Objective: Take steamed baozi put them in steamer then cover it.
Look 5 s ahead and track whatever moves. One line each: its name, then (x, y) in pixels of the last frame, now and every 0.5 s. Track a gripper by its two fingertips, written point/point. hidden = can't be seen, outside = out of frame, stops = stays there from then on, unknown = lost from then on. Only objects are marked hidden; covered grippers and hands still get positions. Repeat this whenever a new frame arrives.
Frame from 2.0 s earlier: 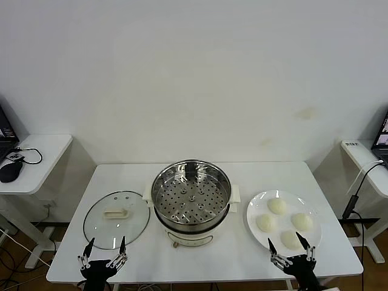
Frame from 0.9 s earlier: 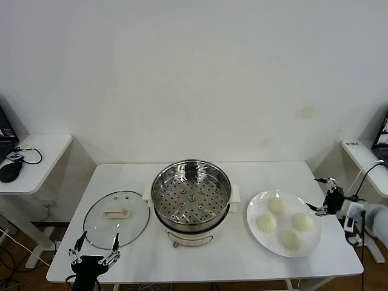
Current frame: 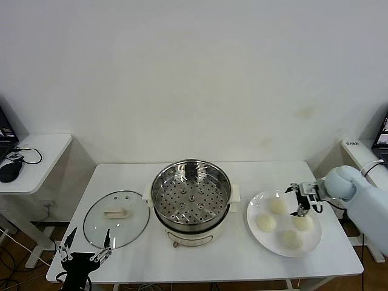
white baozi: (277, 206) (277, 206) (277, 206) (283, 196) (264, 161) (218, 154) (194, 171) (190, 177) stops
robot's left gripper: (76, 229)/(108, 230) (74, 230)/(106, 231) (73, 230)/(105, 230) (75, 228)/(107, 229) (78, 223)/(109, 225) (73, 222)/(105, 224) (68, 221)/(101, 223) (67, 220)/(100, 221) (68, 218)/(101, 220) (69, 213)/(102, 216) (71, 212)/(103, 215)
robot's right gripper: (285, 194)/(289, 215) (275, 196)/(281, 215) (277, 200)/(281, 214) (282, 189)/(286, 204) (263, 151)/(268, 167) (209, 145)/(218, 161) (185, 169)/(199, 179) (183, 173)/(198, 181) (185, 162)/(204, 174) (230, 153)/(243, 174) (273, 186)/(281, 210)

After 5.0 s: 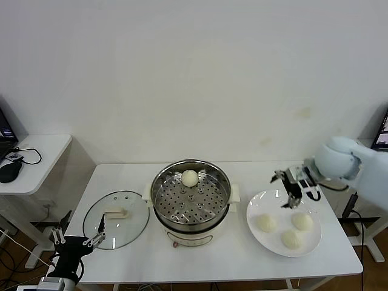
white baozi: (266, 222) (266, 222) (266, 222) (265, 221) (249, 204) (229, 181) (207, 167) (179, 183) (170, 191) stops
robot's left gripper: (71, 212)/(103, 215) (66, 214)/(98, 216) (62, 215)/(95, 217) (61, 215)/(93, 217) (62, 213)/(95, 215) (64, 210)/(97, 212) (58, 208)/(91, 210) (54, 207)/(88, 209) (54, 207)/(88, 208) (56, 206)/(90, 208) (64, 205)/(97, 207)
robot's right gripper: (273, 186)/(281, 210) (277, 208)/(284, 230) (270, 211)/(276, 233) (263, 214)/(268, 232) (269, 200)/(273, 215) (251, 158)/(254, 175) (203, 161)/(205, 178) (179, 177)/(180, 194) (171, 183)/(172, 202) (184, 174)/(189, 196) (238, 172)/(247, 196)

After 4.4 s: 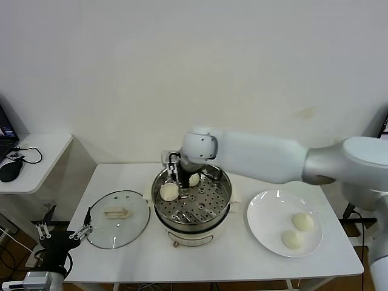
white baozi: (292, 239) (292, 239) (292, 239) (292, 239) (293, 239) (293, 239) (268, 215) (243, 191) (219, 176) (198, 195) (185, 205)
robot's left gripper: (55, 206)/(89, 208) (62, 205)/(95, 207) (67, 205)/(99, 208) (66, 209)/(98, 212) (64, 211)/(96, 213) (64, 211)/(96, 213) (66, 209)/(98, 211) (65, 208)/(97, 210) (58, 209)/(91, 211) (55, 209)/(88, 210) (54, 209)/(87, 210)
robot's right gripper: (178, 177)/(181, 199) (226, 170)/(234, 193) (279, 193)/(289, 217) (296, 219)/(307, 243) (293, 229)/(302, 252) (292, 231)/(298, 249) (291, 204)/(296, 221) (263, 160)/(267, 178) (212, 170)/(220, 187) (187, 194)/(201, 208) (176, 201)/(192, 212)

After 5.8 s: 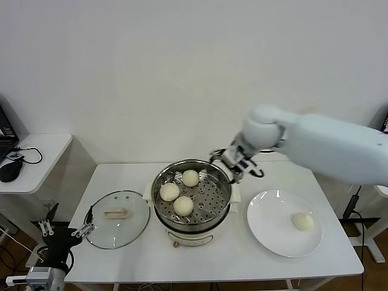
white baozi: (302, 221) (302, 221) (302, 221) (302, 221) (302, 221) (301, 216) (296, 193) (253, 172) (226, 172) (209, 186) (207, 190)
robot's left gripper: (58, 204)/(91, 206) (67, 202)/(99, 205) (68, 204)/(100, 208) (65, 205)/(97, 208) (64, 205)/(96, 208) (64, 204)/(96, 207) (66, 201)/(98, 205) (65, 199)/(97, 203) (60, 200)/(92, 203) stops
robot's right gripper: (214, 165)/(230, 185) (273, 175)/(282, 199) (305, 201)/(311, 224) (308, 210)/(313, 232) (304, 215)/(308, 232) (304, 213)/(307, 227) (296, 188)/(298, 202) (258, 156)/(260, 173) (218, 168)/(219, 184) (212, 179)/(213, 194) (210, 183)/(211, 198)

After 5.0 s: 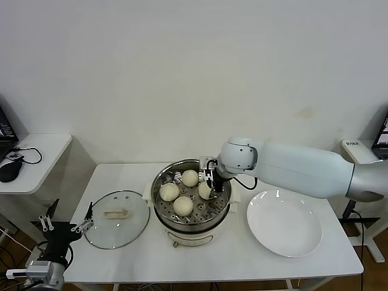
glass lid with cream handle: (116, 220) (116, 220) (116, 220) (116, 220) (116, 220) (116, 220) (116, 220) (116, 220) (116, 220) (116, 219) (109, 217)
robot's left gripper: (58, 200)/(91, 203) (58, 199)/(90, 202) (61, 198)/(93, 200) (65, 200)/(97, 203) (62, 196)/(89, 207) (93, 201)/(102, 216) (108, 202)/(112, 218) (114, 197)/(117, 213) (113, 191)/(116, 207) (115, 193)/(117, 202) (110, 197)/(111, 198)
robot's right gripper: (210, 183)/(211, 198) (211, 171)/(212, 194) (215, 145)/(209, 169) (240, 126)/(219, 145) (314, 170)/(286, 175) (348, 200)/(316, 199) (362, 212)/(328, 209) (364, 217)/(329, 214) (363, 219)/(329, 216) (362, 220)/(328, 217) (357, 218)/(323, 216)

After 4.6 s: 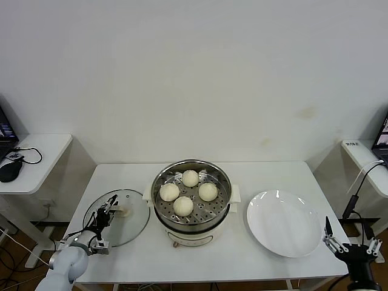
glass lid with cream handle: (116, 218) (107, 217) (116, 205) (125, 193) (150, 184) (179, 178) (187, 184) (190, 191) stops
robot's left gripper: (115, 194)/(116, 202) (108, 196)/(108, 197) (84, 184)/(84, 185) (108, 165)/(109, 167) (151, 158)/(151, 160) (178, 154)/(178, 155) (186, 159)/(186, 161) (188, 166)/(188, 168) (190, 167)/(190, 169) (190, 166)/(190, 168) (190, 164)/(191, 173)
robot's right gripper: (362, 220)/(328, 217) (354, 217)/(321, 215) (340, 212)/(308, 212) (322, 208)/(292, 210) (310, 208)/(281, 212) (304, 209)/(276, 213) (299, 210)/(272, 215) (296, 210)/(269, 215) (295, 210)/(268, 215) stops

